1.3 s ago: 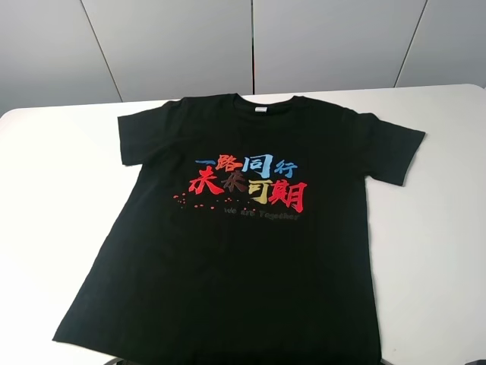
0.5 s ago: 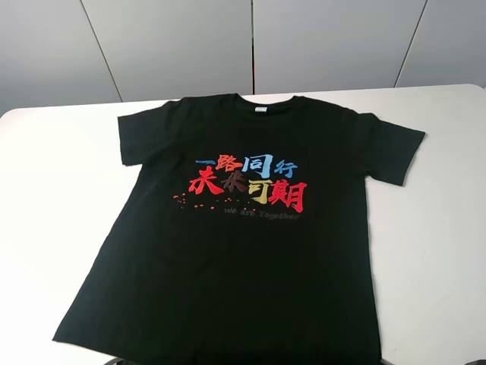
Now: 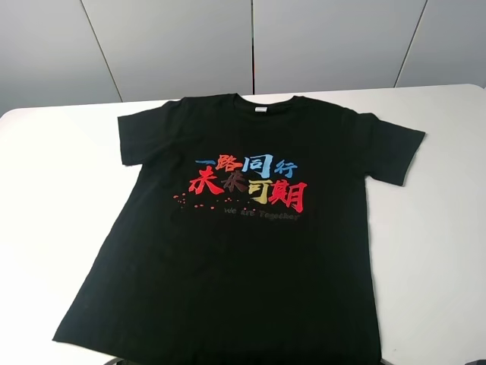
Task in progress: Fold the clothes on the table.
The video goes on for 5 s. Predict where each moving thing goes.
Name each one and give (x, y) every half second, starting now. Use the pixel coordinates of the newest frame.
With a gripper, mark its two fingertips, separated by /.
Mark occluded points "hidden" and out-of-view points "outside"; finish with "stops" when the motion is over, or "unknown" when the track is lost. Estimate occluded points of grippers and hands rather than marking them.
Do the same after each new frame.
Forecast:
left gripper: outside outside outside (34, 11)/(35, 5) (111, 72)/(115, 67) (141, 127)/(147, 124) (130, 170)/(136, 168) (128, 189)/(136, 188) (130, 193)/(140, 193) (132, 197)/(143, 199) (132, 198)/(144, 200)
right gripper: outside outside outside (445, 22)/(450, 31) (402, 114)/(409, 120) (377, 176)/(386, 179) (362, 199)/(371, 201) (349, 209)/(358, 211) (349, 213)/(358, 214) (349, 216)/(358, 218) (349, 208)/(359, 209)

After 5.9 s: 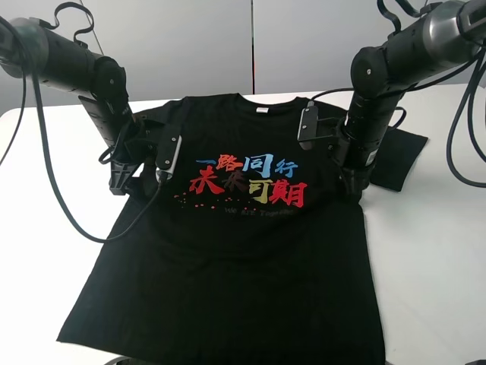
left gripper: (132, 195)/(143, 198) (135, 191)/(146, 192) (136, 189)/(147, 191) (135, 192)/(145, 194) (132, 200)/(143, 202) (131, 205)/(141, 208) (123, 202)/(146, 201) (116, 199)/(150, 194) stops
right gripper: (348, 199)/(357, 201) (348, 199)/(357, 200) (348, 198)/(357, 200) (348, 198)/(357, 200) (348, 199)/(357, 200) (348, 199)/(357, 201) (347, 200)/(356, 202) (346, 202)/(355, 203) (346, 205)/(355, 206) (346, 210)/(355, 212) (346, 216)/(356, 218)

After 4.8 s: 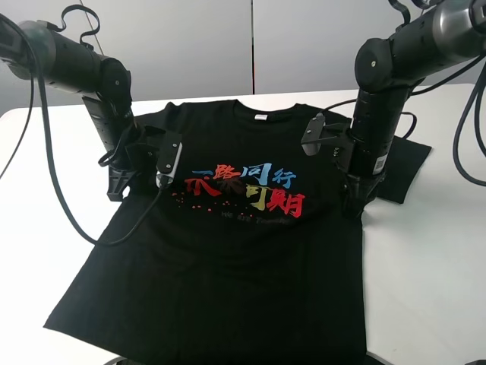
black printed T-shirt: (238, 232) (238, 232) (238, 232) (244, 186) (260, 81) (237, 122) (220, 191) (216, 194) (213, 183) (208, 174) (204, 161)
left gripper: (116, 199)/(150, 194) (117, 199)/(151, 194) (118, 199)/(151, 194) (119, 152)/(149, 148) (121, 47)/(144, 43) (106, 90)/(119, 88) (82, 235)/(95, 233) (78, 217)/(90, 214) (89, 201)/(100, 198) (100, 191)/(110, 187) (99, 147)/(108, 143)
right gripper: (345, 216)/(355, 218) (346, 215)/(356, 217) (347, 214)/(357, 216) (356, 162)/(366, 164) (377, 46)/(386, 48) (350, 91)/(359, 93) (352, 205)/(362, 207) (343, 173)/(353, 176) (325, 156)/(333, 159) (308, 152)/(316, 155) (303, 137)/(311, 141)

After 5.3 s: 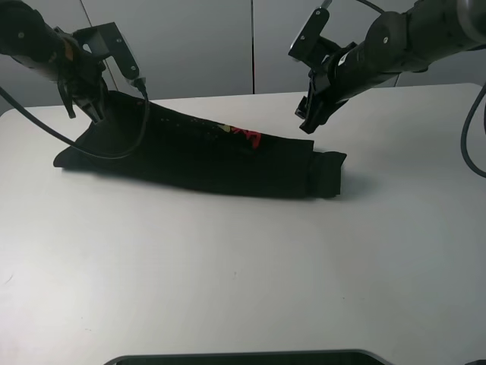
black printed T-shirt: (201, 154) (201, 157) (200, 158) (200, 158) (200, 158) (198, 159) (190, 159) (203, 156) (238, 151) (273, 147) (250, 148)
left gripper: (98, 122)/(106, 118) (104, 138)/(112, 135) (115, 155)/(122, 150) (120, 160)/(127, 154) (121, 158)/(129, 154) (123, 157)/(130, 152) (124, 157)/(131, 152) (124, 157)/(132, 152) (124, 156)/(132, 151) (124, 156)/(132, 151) (111, 118)/(119, 111)
right gripper: (301, 129)/(309, 133) (302, 122)/(311, 126) (299, 127)/(308, 133) (278, 151)/(291, 157) (295, 165)/(310, 173) (281, 164)/(301, 180) (275, 171)/(290, 182) (285, 161)/(296, 169) (307, 136)/(318, 144) (330, 110)/(341, 118) (259, 117)/(269, 124)

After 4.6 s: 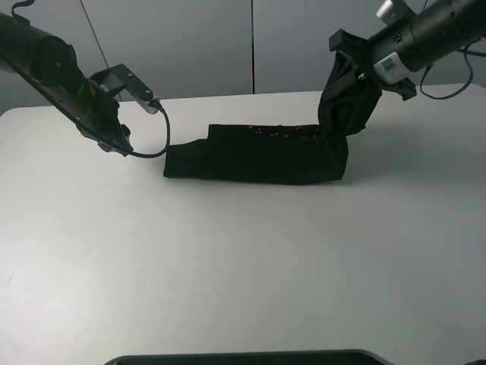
black printed T-shirt: (277, 146) (246, 148) (233, 153) (226, 156) (222, 156) (220, 155) stops
left gripper: (125, 156)/(132, 151) (109, 113)/(117, 106) (84, 68)/(93, 56) (73, 46)/(82, 31) (73, 46)/(82, 30) (72, 47)/(82, 32) (71, 48)/(81, 33) (70, 49)/(81, 33) (36, 29)/(46, 15) outside outside
right gripper: (333, 106)/(343, 115) (249, 119)/(259, 126) (212, 139)/(223, 147) (184, 137)/(203, 155) (158, 120)/(191, 146) (170, 136)/(201, 144) (167, 155)/(183, 162) (142, 161)/(157, 169) (170, 146)/(186, 159) outside outside

